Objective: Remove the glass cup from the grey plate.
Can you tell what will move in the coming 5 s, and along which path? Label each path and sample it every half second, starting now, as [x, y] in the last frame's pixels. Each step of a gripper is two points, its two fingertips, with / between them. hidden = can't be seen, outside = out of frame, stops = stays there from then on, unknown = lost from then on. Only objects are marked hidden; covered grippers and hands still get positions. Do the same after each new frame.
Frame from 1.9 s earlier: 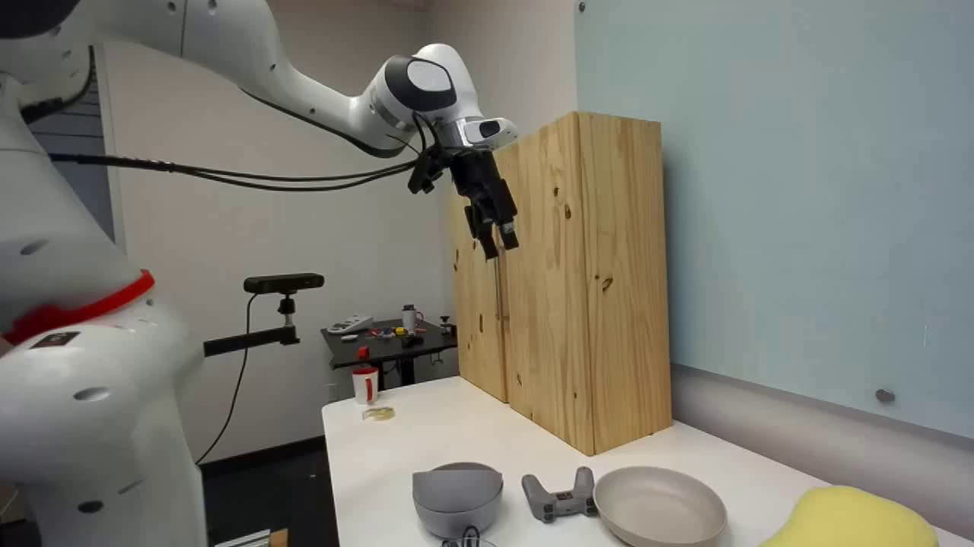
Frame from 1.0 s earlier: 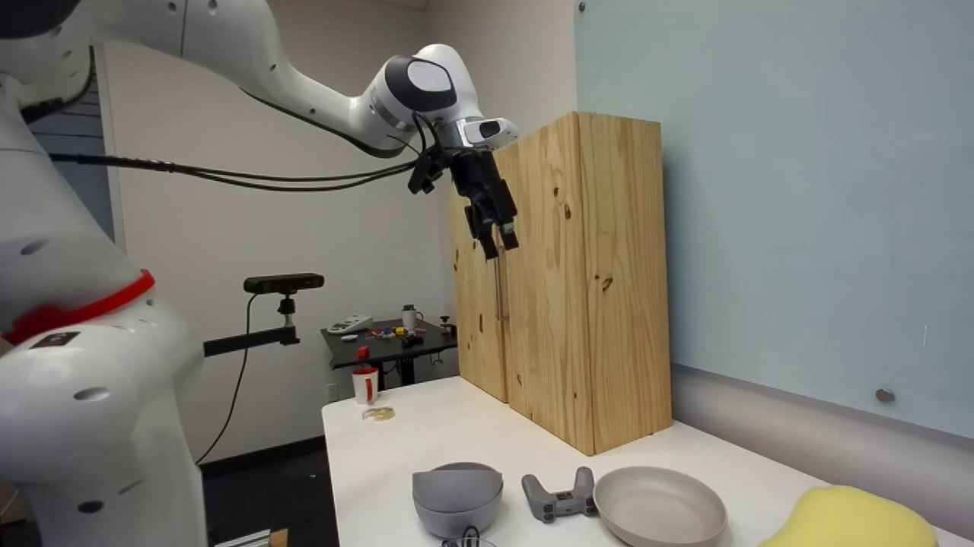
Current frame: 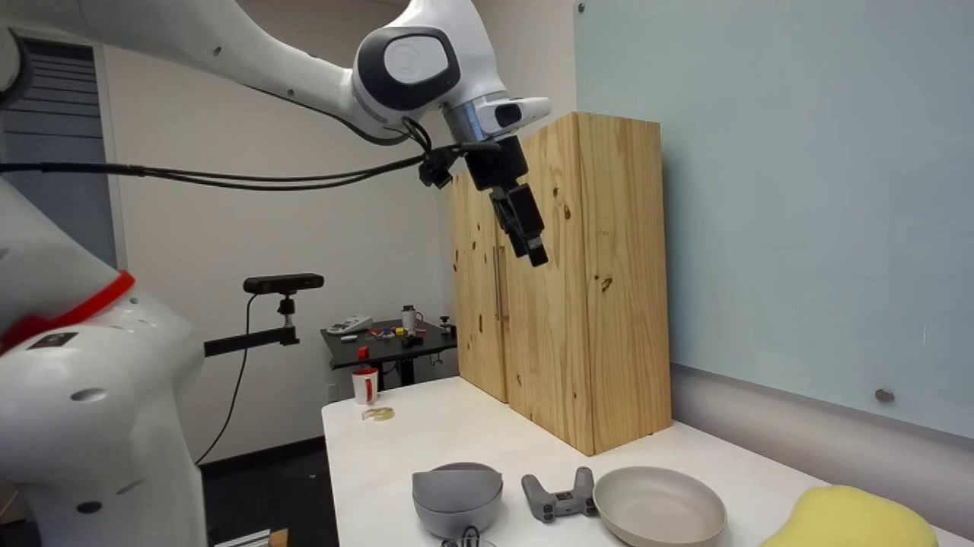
gripper: [543, 260]/[527, 253] [520, 346]/[512, 316] [469, 397]/[475, 356] [463, 437]/[467, 392] [484, 444]/[467, 402] [494, 455]/[468, 413] [530, 516]/[474, 470] [566, 509]/[493, 478] [578, 505]/[505, 481] [578, 526]/[506, 495] [575, 543]/[503, 510]

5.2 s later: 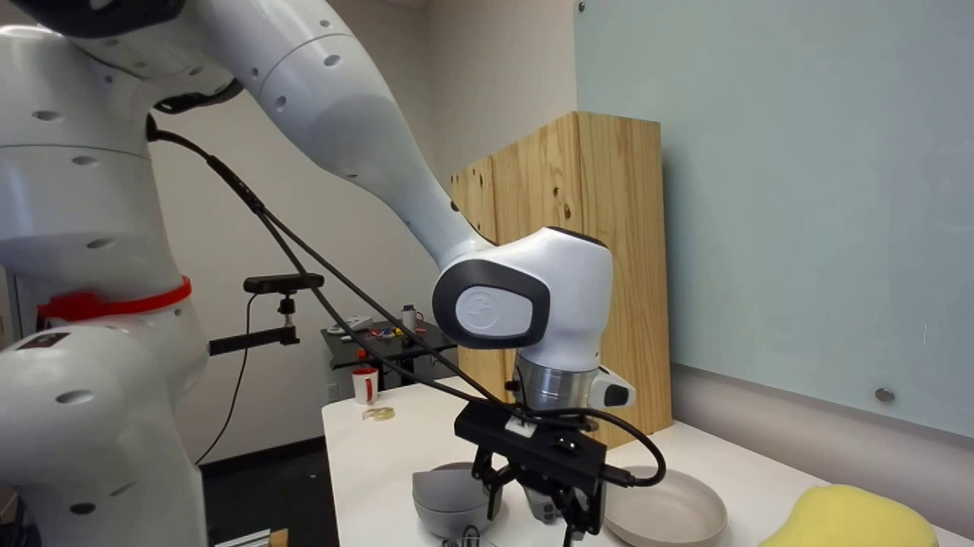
gripper: outside/[497, 518] outside/[492, 532] outside/[483, 544] outside outside/[484, 532] outside/[476, 533] outside/[471, 545] outside outside outside outside

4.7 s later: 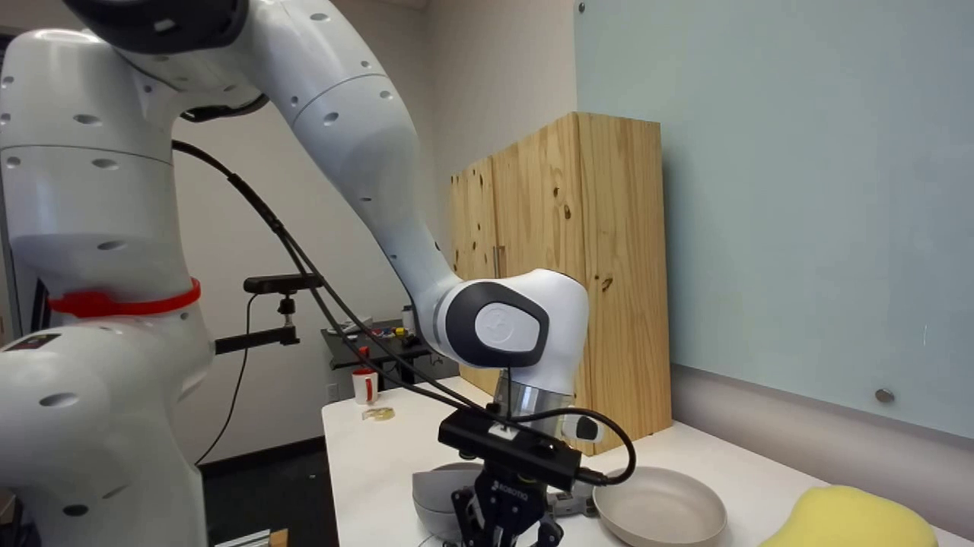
clear glass cup: [464, 544] [463, 523] [476, 520] [501, 527] [551, 530] hidden hidden hidden hidden hidden hidden
gripper: outside [510, 544]/[506, 542] [528, 530]/[524, 528] outside outside outside outside outside outside outside outside

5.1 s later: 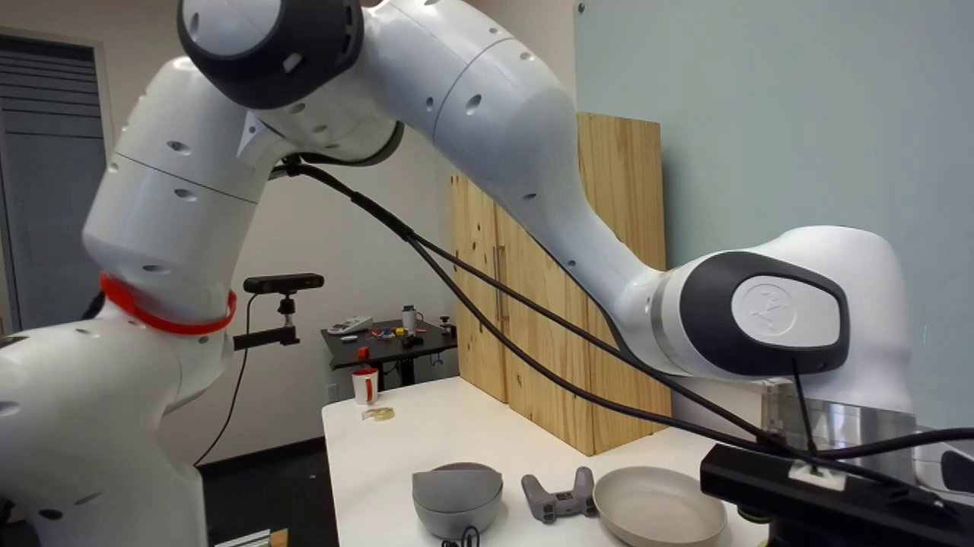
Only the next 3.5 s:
gripper: outside outside outside outside outside outside/[722, 534] [785, 359]/[696, 367] [722, 327]/[650, 337]

